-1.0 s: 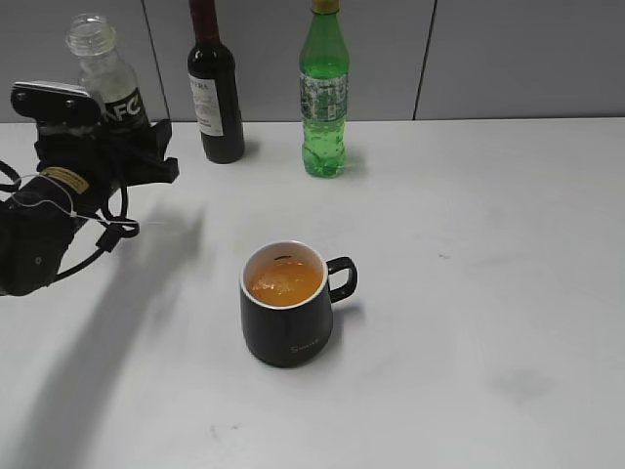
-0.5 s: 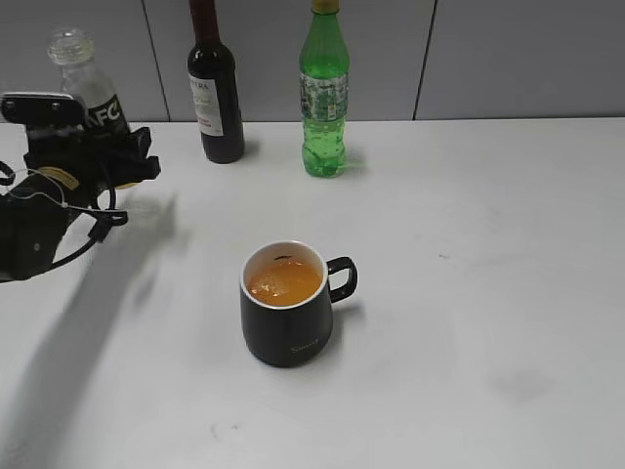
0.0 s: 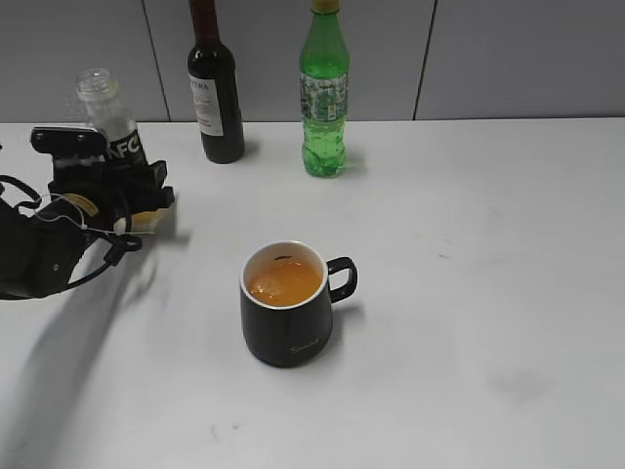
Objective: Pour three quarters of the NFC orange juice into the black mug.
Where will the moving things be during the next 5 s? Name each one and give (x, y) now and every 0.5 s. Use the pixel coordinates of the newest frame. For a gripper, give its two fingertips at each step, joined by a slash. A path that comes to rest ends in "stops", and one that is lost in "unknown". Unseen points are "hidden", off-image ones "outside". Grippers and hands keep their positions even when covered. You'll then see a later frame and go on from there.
robot's left gripper: (128, 161)/(163, 168) (124, 164)/(168, 172) (125, 164)/(174, 173) (122, 164)/(172, 173) (115, 167)/(165, 174) (93, 190)/(148, 199) (63, 191)/(122, 202) outside outside stops

